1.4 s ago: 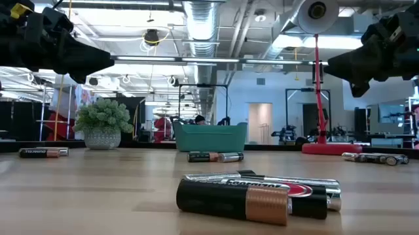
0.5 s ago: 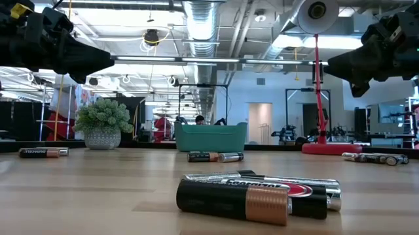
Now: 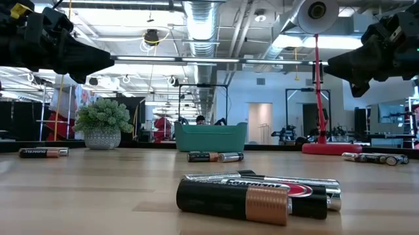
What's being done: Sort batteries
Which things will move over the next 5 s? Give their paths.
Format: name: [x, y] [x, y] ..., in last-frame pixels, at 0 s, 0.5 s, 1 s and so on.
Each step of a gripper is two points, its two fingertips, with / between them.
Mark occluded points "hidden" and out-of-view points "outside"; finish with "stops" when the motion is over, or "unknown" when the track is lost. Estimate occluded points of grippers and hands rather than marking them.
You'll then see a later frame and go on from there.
green plastic basket: [210, 137] [210, 137] [210, 137] [210, 137] [210, 137] [210, 137] [210, 137] [210, 137] [210, 137] [210, 137] [224, 134]
robot's right gripper: [329, 66]/[325, 73] [329, 66]/[325, 73] [329, 66]/[325, 74] [327, 59]/[324, 67] [327, 41]/[323, 50] [294, 34]/[295, 41] [242, 59]/[246, 63] [220, 95]/[224, 95] [222, 123]/[225, 121] [231, 139]/[233, 137] [244, 138]/[244, 138]

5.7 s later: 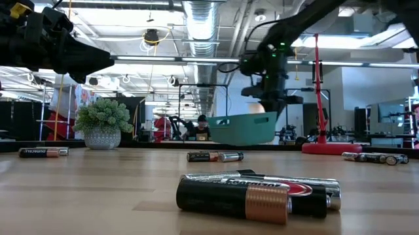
green plastic basket: [242, 129] [249, 131] [255, 133] [261, 135] stops
robot's left gripper: [114, 68]/[110, 63] [114, 68]/[110, 63] [114, 68]/[110, 63] [114, 68]/[110, 63] [114, 68]/[110, 63] [114, 68]/[110, 63] [114, 68]/[110, 63] [114, 70]/[111, 61] [113, 70]/[111, 60] [108, 54]/[106, 47] [95, 52]/[87, 47]
robot's right gripper: [270, 127]/[270, 127] [285, 138]/[286, 138] [288, 136]/[288, 136] [288, 136]/[291, 136] [288, 136]/[293, 137] [285, 117]/[289, 118] [301, 80]/[305, 82] [315, 63]/[319, 66] [319, 68]/[323, 71] [326, 87]/[330, 89] [335, 91]/[338, 93]

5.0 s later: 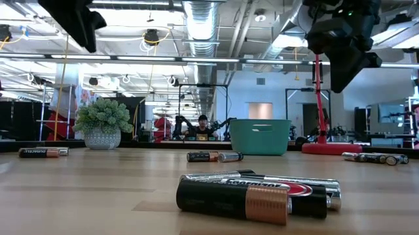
blue plastic basket: hidden hidden hidden hidden hidden hidden [29, 39] [108, 58] [164, 118] [177, 134] [177, 135]
robot's left gripper: [95, 52]/[87, 47] [50, 71]/[37, 62] outside outside outside outside [54, 72]/[54, 72] [156, 92]/[156, 92] [185, 127]/[185, 127] [186, 138]/[186, 138] [183, 139]/[183, 139]
robot's right gripper: [335, 91]/[338, 93] [344, 86]/[346, 88] [337, 83]/[339, 86] [336, 83]/[338, 85] [336, 83]/[338, 85] [336, 83]/[338, 85] [333, 81]/[335, 84] [337, 77]/[339, 80] [333, 78]/[337, 81] [331, 78]/[336, 81] [329, 78]/[334, 81]

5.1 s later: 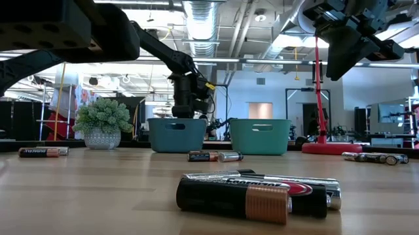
robot's left gripper: [184, 139]/[184, 139] [184, 139]/[184, 139] [187, 131]/[186, 131] [186, 101]/[187, 99] [202, 69]/[203, 62] [171, 46]/[174, 38] [144, 49]/[146, 39] [147, 52]/[149, 44] stops
robot's right gripper: [329, 78]/[334, 81] [329, 78]/[334, 81] [329, 78]/[334, 81] [329, 80]/[334, 83] [357, 84]/[362, 85] [408, 81]/[413, 83] [379, 83]/[383, 86] [376, 100]/[381, 101] [377, 121]/[392, 123] [380, 139]/[391, 141] [384, 154]/[393, 154]

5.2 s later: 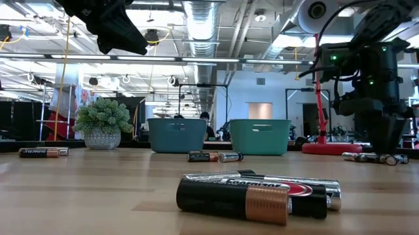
black and copper battery: [384, 158] [384, 158] [384, 158] [376, 148] [337, 116] [297, 84] [273, 65] hidden hidden hidden hidden
robot's left gripper: [147, 51]/[148, 45] [147, 51]/[148, 45] [147, 51]/[148, 45] [147, 51]/[148, 45] [147, 51]/[148, 45] [148, 51]/[149, 45] [148, 51]/[149, 46] [144, 56]/[145, 52] stops
robot's right gripper: [381, 157]/[390, 156] [384, 166]/[391, 165] [382, 161]/[384, 161] [369, 147]/[372, 148] [346, 121]/[349, 122] [297, 63]/[298, 64] [252, 85]/[254, 86] [245, 130]/[247, 130] [255, 140]/[256, 141] stops

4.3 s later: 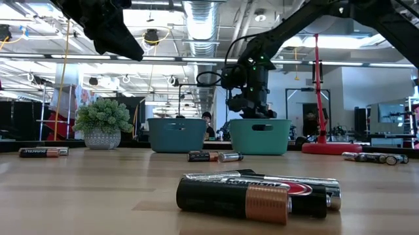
robot's left gripper: [143, 58]/[144, 53] [143, 58]/[144, 53] [143, 58]/[144, 53] [142, 59]/[143, 55] [142, 59]/[143, 55] [142, 58]/[143, 54] [142, 59]/[143, 55] [105, 93]/[108, 91] [76, 110]/[78, 109] [63, 131]/[63, 131] [58, 141]/[58, 141]
robot's right gripper: [253, 141]/[255, 141] [253, 141]/[255, 142] [253, 141]/[255, 142] [251, 141]/[258, 142] [246, 102]/[252, 105] [270, 68]/[277, 73] [312, 72]/[320, 79] [320, 76]/[328, 84] [319, 75]/[327, 83] [315, 72]/[323, 81] [315, 72]/[323, 81]

